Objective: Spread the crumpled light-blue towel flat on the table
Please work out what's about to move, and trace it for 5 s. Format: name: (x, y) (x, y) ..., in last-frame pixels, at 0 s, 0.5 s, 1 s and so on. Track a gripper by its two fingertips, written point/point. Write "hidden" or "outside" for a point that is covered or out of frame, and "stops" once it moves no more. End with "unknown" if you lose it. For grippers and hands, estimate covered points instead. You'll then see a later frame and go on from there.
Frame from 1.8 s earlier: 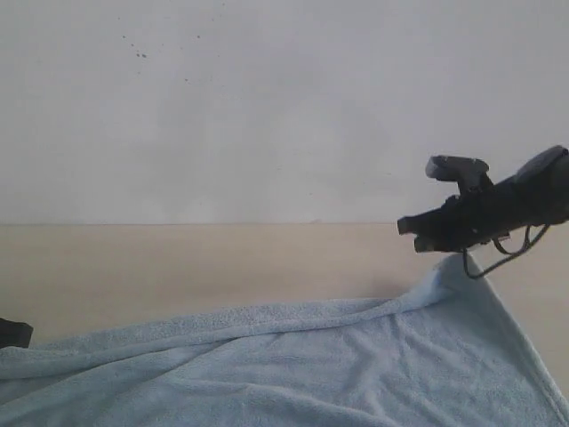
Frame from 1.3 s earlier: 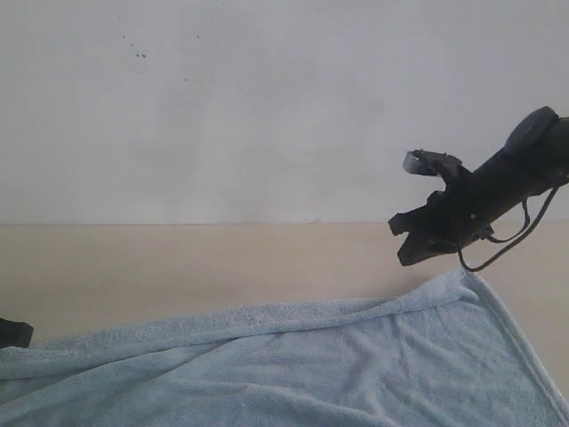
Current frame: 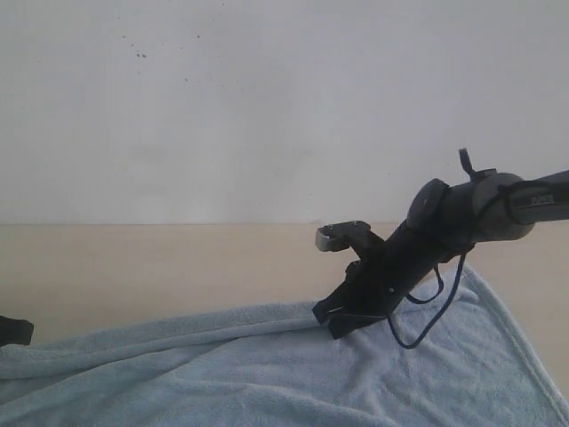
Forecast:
robot's left gripper: outside outside outside outside outside outside outside outside outside outside/(6, 363) (38, 375)/(54, 378)
robot's right gripper: (332, 331)/(332, 331) (337, 304)/(337, 303) (316, 261)/(316, 261) (263, 288)/(263, 288) (237, 330)/(238, 330) (244, 338)/(244, 338) (240, 340)/(241, 339) (244, 334)/(245, 334) (251, 301)/(251, 301) (248, 255)/(249, 255) (210, 207)/(211, 207)

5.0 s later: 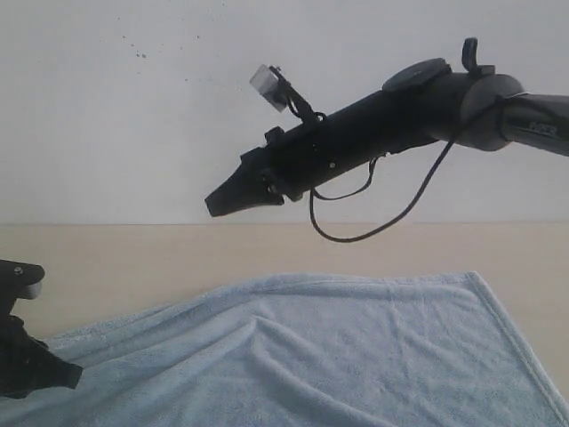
light-blue towel: (312, 358) (311, 358) (310, 358) (297, 358) (284, 358) (281, 358) (281, 358) (281, 358) (282, 357) (287, 355) (290, 353)
robot's left gripper: (38, 375)/(54, 378) (46, 369)/(61, 373) (45, 361)/(61, 365) (52, 362)/(67, 366) (50, 318)/(65, 321) (21, 292)/(36, 295) (12, 316)/(29, 319) (17, 362)/(34, 366) (16, 371)/(32, 375) (12, 392)/(28, 396) outside/(16, 320)
robot's right gripper: (210, 207)/(211, 207) (199, 398)/(200, 397) outside outside outside outside (272, 311)/(272, 311) (402, 283)/(403, 283) (431, 294)/(431, 294) (470, 276)/(471, 276) (441, 199)/(442, 199)

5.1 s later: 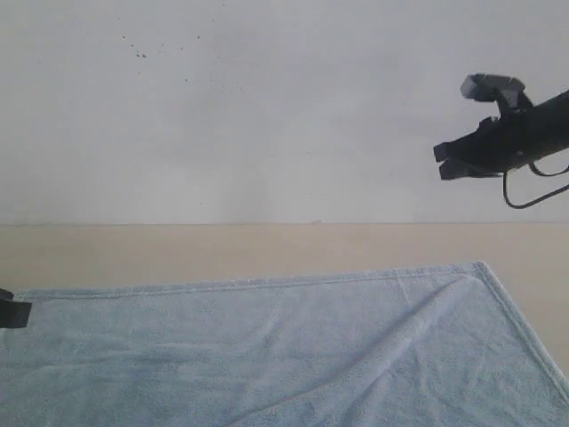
robot's left gripper: outside/(9, 304) outside outside outside stops
robot's right gripper: (443, 174)/(443, 174) (500, 134)/(501, 134) (536, 151)/(537, 151) (543, 135)/(544, 136) (556, 125)/(557, 125) outside outside outside outside outside outside

